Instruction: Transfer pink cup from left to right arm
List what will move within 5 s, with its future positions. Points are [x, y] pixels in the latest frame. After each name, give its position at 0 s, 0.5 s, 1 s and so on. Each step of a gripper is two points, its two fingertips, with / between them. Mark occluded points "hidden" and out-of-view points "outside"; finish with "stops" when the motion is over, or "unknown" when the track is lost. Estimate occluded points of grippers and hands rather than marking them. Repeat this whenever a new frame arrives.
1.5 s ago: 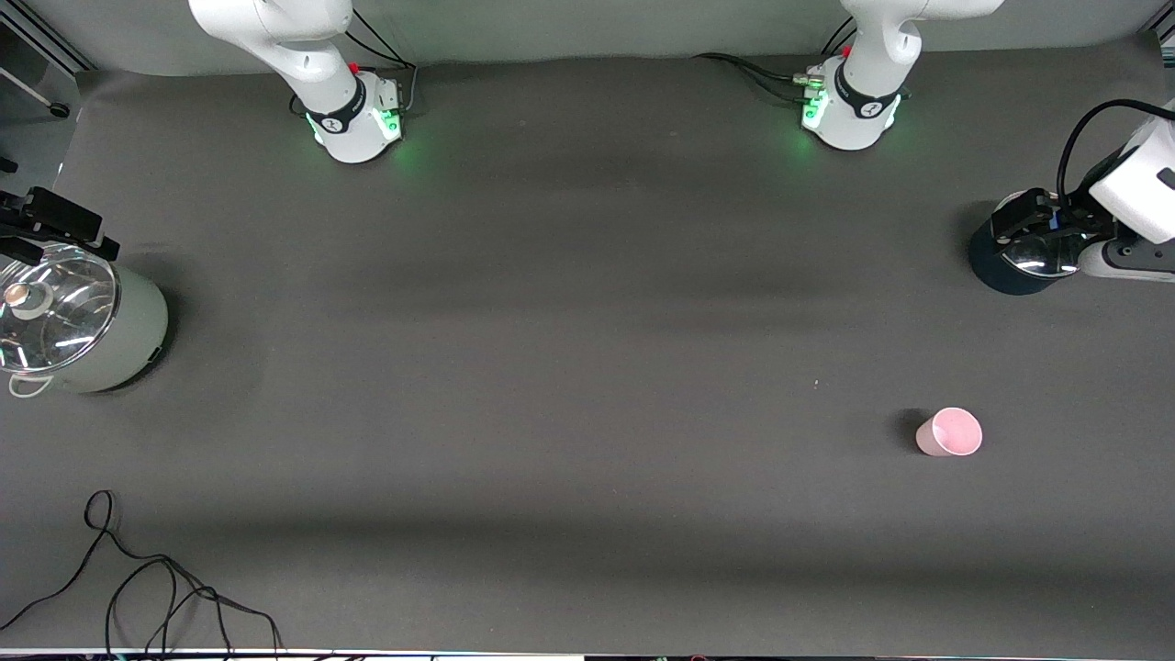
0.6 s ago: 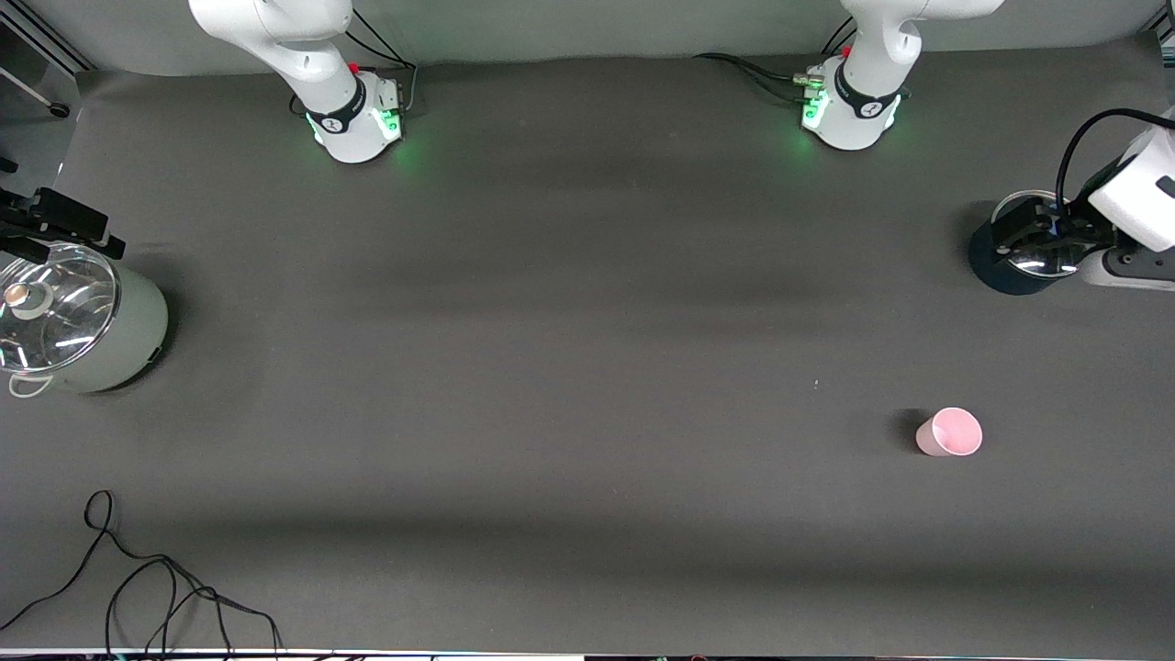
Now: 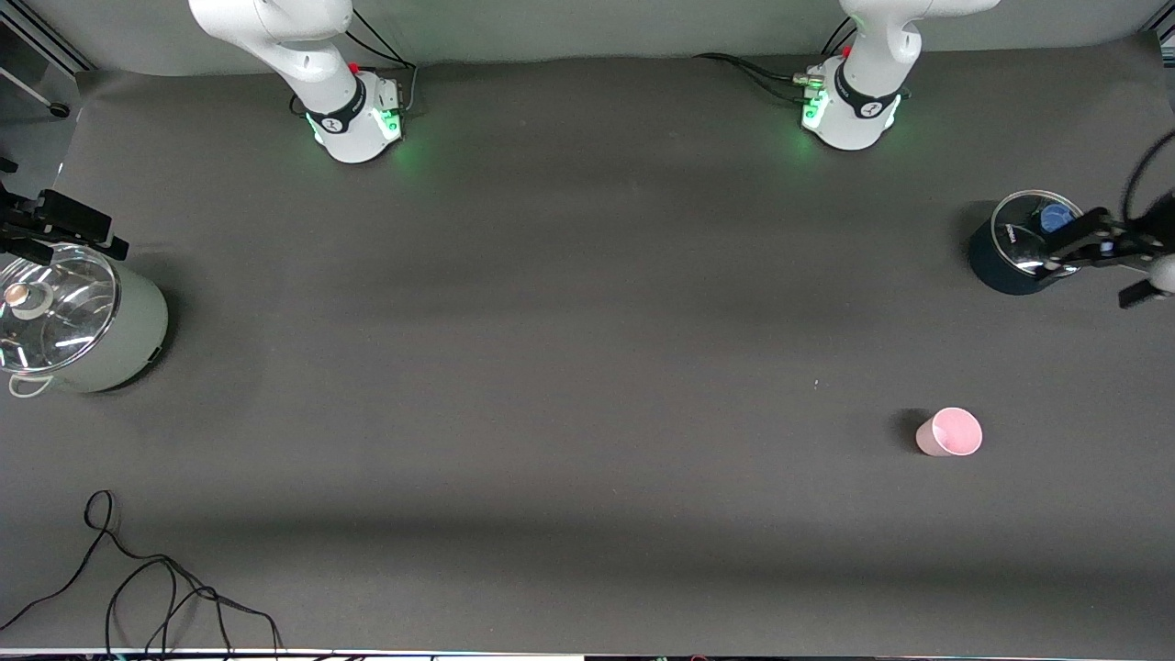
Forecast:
pink cup: [949, 432] [949, 432] [949, 432] [949, 432] [949, 432] [949, 432] [949, 432] [949, 432] [949, 432] [943, 442] [916, 465]
robot's left gripper: [1040, 278]/[1118, 301] [1106, 308]/[1153, 357] [1054, 353]/[1081, 407] [1004, 380]/[1028, 431] [978, 395]/[1005, 443] [956, 400]/[982, 446] [943, 410]/[970, 457] [924, 418]/[950, 465] [928, 420]/[954, 465] [928, 429]/[946, 460] [927, 450]/[946, 484]

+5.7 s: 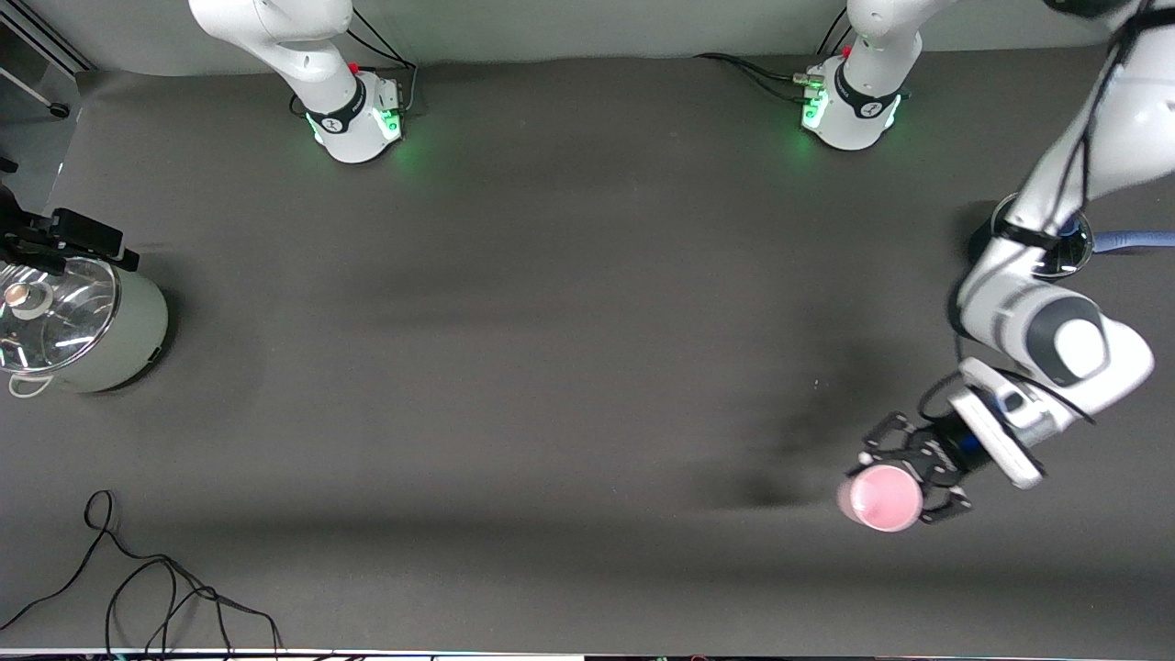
pink cup: [879, 498] [720, 381] [655, 331] [620, 301] [589, 275] [589, 275] [589, 275] [589, 275] [589, 278] stops
robot's left gripper: [850, 480]/[878, 520] [701, 378]/[728, 418] [603, 282]/[627, 321] [590, 272]/[614, 310] [584, 267]/[607, 306] [583, 267]/[607, 306] [584, 269]/[608, 307] stops
robot's right gripper: [66, 268]/[133, 264] [85, 270]/[151, 265] [141, 257]/[191, 268] [264, 240]/[304, 280] [404, 246]/[428, 305] [521, 206]/[539, 267] [555, 208]/[569, 270] [580, 230]/[596, 291] [586, 246]/[597, 288] [593, 264]/[595, 267] [593, 263]/[594, 267]

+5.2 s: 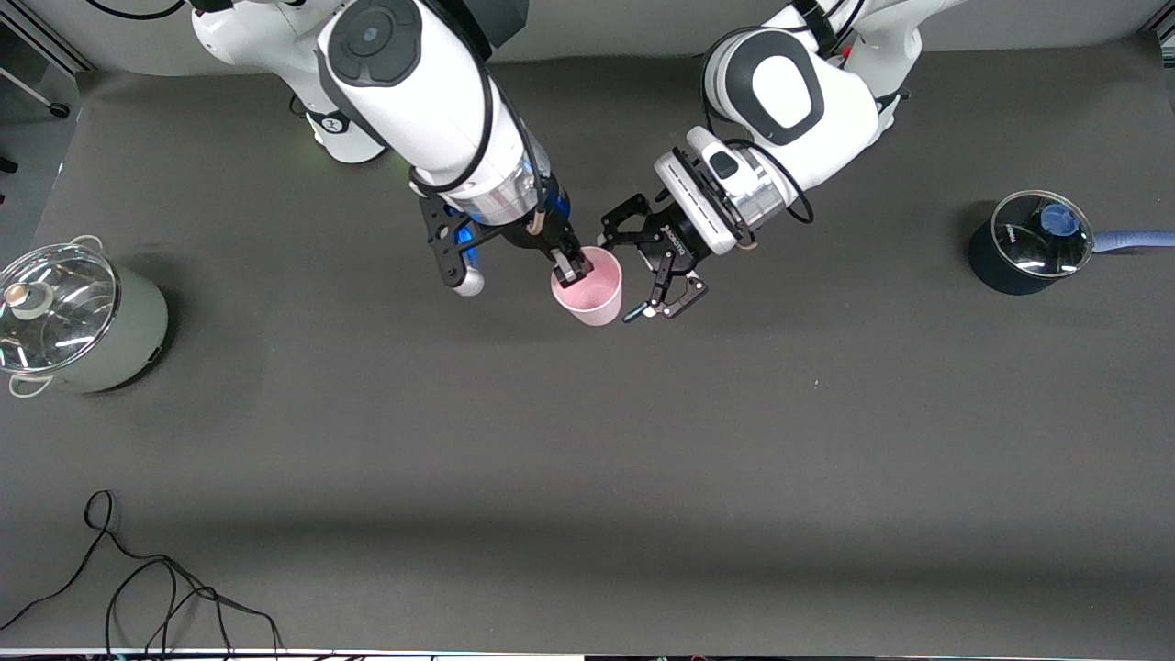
pink cup: [587, 286] [491, 286] [394, 285] [284, 292] [250, 341] [276, 374] [290, 378] [301, 380] [312, 382] stops
robot's left gripper: [587, 266]/[621, 318] [593, 269]/[631, 326] [670, 355]/[715, 403] [739, 401]/[785, 448] [779, 409]/[819, 460] [834, 380]/[859, 434] [933, 323]/[965, 372] [980, 302]/[1036, 341] [1029, 260]/[1105, 280] [1052, 236]/[1141, 246] [1048, 237]/[1137, 242]
robot's right gripper: [584, 267]/[585, 271] [548, 267]/[550, 270] [404, 257]/[407, 260] [266, 286]/[269, 287] [225, 339]/[228, 340] [260, 373]/[263, 373] [283, 375]/[285, 375] [301, 377]/[303, 377] [283, 374]/[309, 380] [208, 360]/[255, 361] [109, 329]/[169, 325]

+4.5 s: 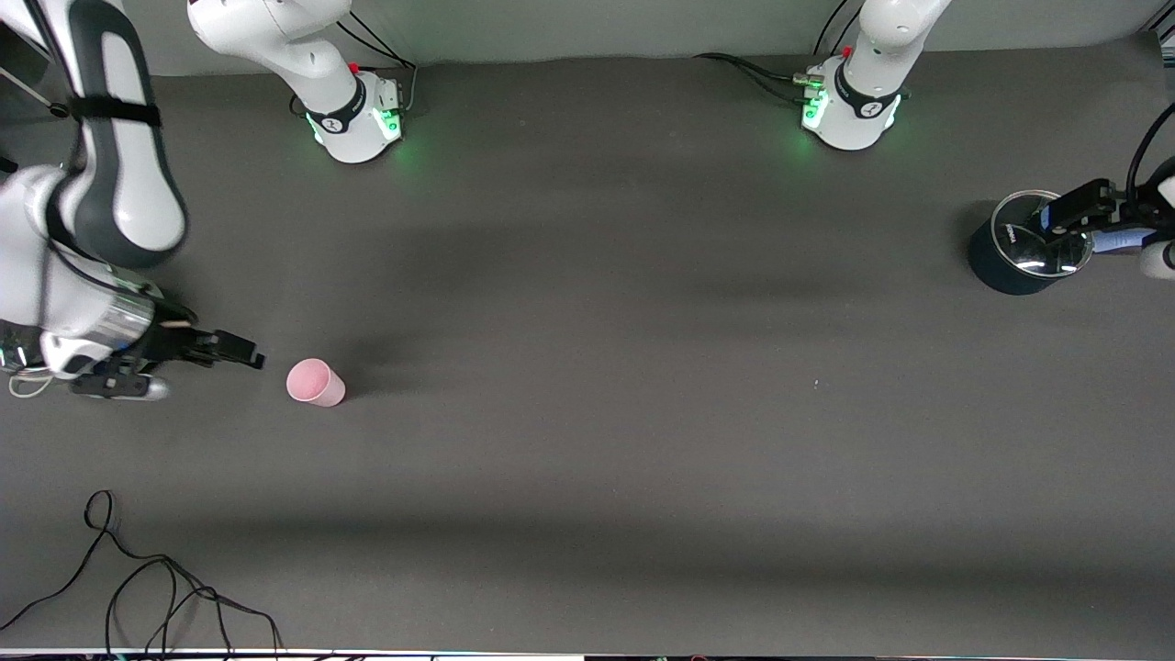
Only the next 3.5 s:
robot's left gripper: [1051, 238]/[1140, 249] [1046, 235]/[1136, 240] [1050, 240]/[1138, 243] [1020, 234]/[1107, 241] [1014, 240]/[1099, 244] [1007, 249]/[1090, 253] [997, 275]/[1077, 278] [1000, 274]/[1081, 277]
robot's right gripper: [214, 362]/[260, 364] [116, 333]/[176, 329] [39, 289]/[112, 286] [43, 281]/[116, 278] [33, 276]/[106, 274] [40, 264]/[111, 263] [59, 244]/[129, 242] [90, 239]/[161, 236]

